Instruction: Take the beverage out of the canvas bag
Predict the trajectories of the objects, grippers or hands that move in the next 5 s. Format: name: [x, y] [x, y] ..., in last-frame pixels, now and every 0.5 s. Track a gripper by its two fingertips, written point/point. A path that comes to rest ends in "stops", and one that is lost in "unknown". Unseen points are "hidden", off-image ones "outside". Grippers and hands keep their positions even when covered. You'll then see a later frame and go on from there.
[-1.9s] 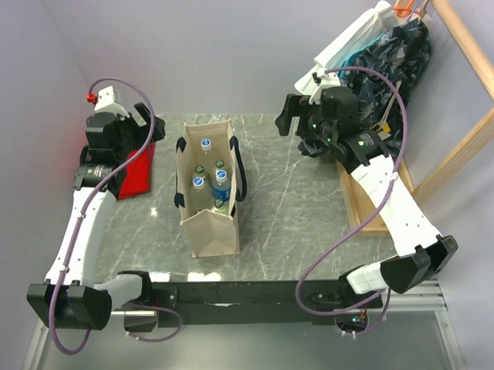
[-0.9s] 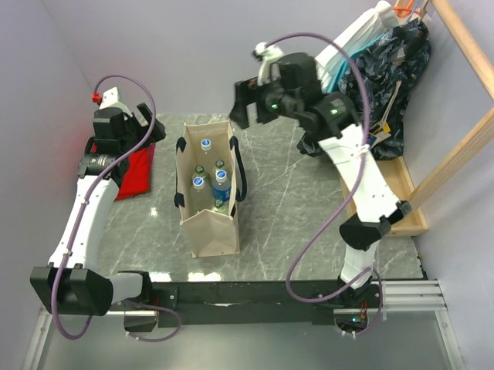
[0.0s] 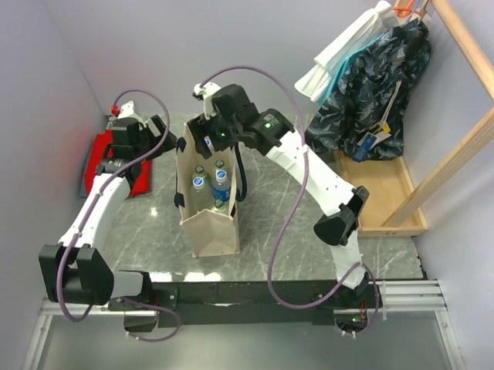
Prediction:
robot's right gripper: [196, 150]/[216, 136] [194, 155]/[212, 143] [197, 145]/[215, 135] [195, 149]/[212, 139] [197, 151]/[211, 142] [199, 150]/[210, 144] stops

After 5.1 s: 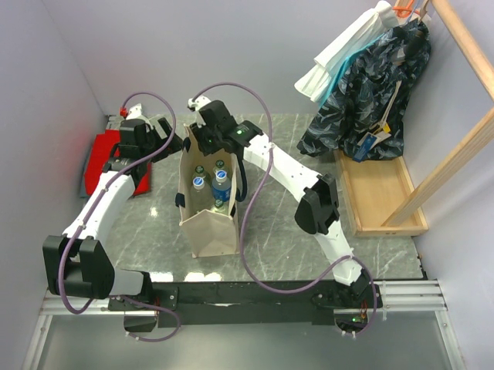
clear plastic bottle: [208, 161] [209, 163] [210, 163] [212, 158] [215, 154] [218, 149] [223, 144] [235, 137] [254, 137] [269, 140] [273, 147]
robot's left gripper: [159, 150]/[181, 140] [159, 150]/[181, 140] [159, 150]/[181, 140] [155, 153]/[178, 142] [150, 156]/[172, 144] [145, 154]/[167, 139] stops
robot's right gripper: [200, 149]/[207, 144] [202, 151]/[209, 146] [205, 149]/[213, 144] [206, 143]/[214, 138] [207, 135]/[215, 130] [207, 128]/[216, 122] [210, 123]/[220, 116] [226, 113]/[238, 106] [245, 112]/[257, 106] [269, 111]/[280, 107] [270, 121]/[280, 119]

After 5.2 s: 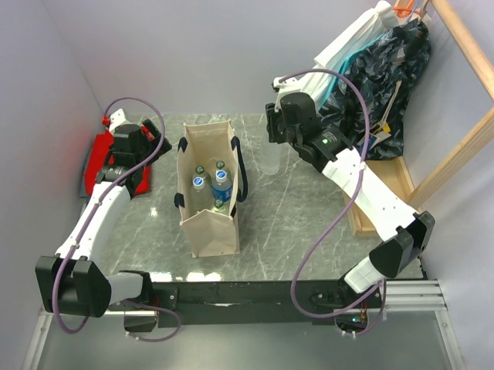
clear plastic bottle: [272, 151] [265, 155] [259, 157] stops
robot's right gripper: [269, 126]/[278, 124] [259, 133]/[268, 131] [256, 134]/[265, 132] [253, 137]/[262, 135] [253, 137]/[262, 135] [252, 136]/[261, 134] [252, 137]/[261, 134] [249, 132]/[263, 129] [250, 126]/[270, 122] [251, 116]/[276, 111] [245, 109]/[273, 102]

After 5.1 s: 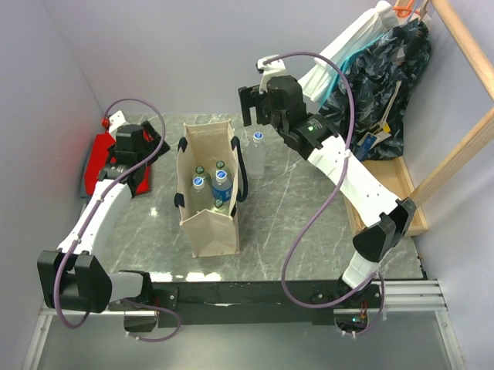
robot's right gripper: [243, 109]/[272, 101] [229, 116]/[258, 105] [214, 126]/[241, 110] [203, 158]/[227, 140] [202, 177]/[223, 158] [213, 192]/[232, 174] [217, 202]/[235, 183] [210, 198]/[229, 180] [209, 179]/[227, 164] stops

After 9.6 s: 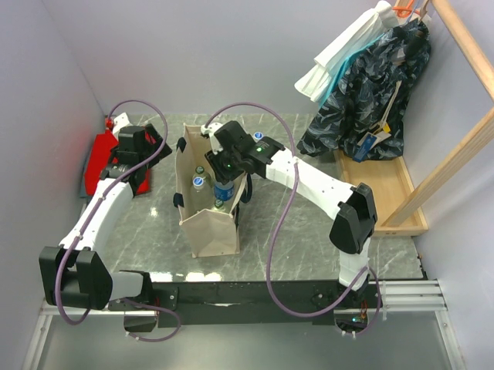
blue-labelled plastic bottle: [224, 190] [223, 188] [223, 185] [223, 180] [223, 175] [224, 172] [224, 165] [226, 156] [229, 147] [242, 136] [259, 133]
robot's right gripper: [218, 178]/[225, 173] [216, 174]/[224, 167] [215, 171]/[223, 164] [214, 166]/[222, 160] [212, 158]/[220, 151] [211, 156]/[220, 148] [212, 145]/[221, 138] [215, 134]/[225, 126] [217, 123]/[228, 116] [227, 112]/[238, 104] [250, 102]/[262, 95]

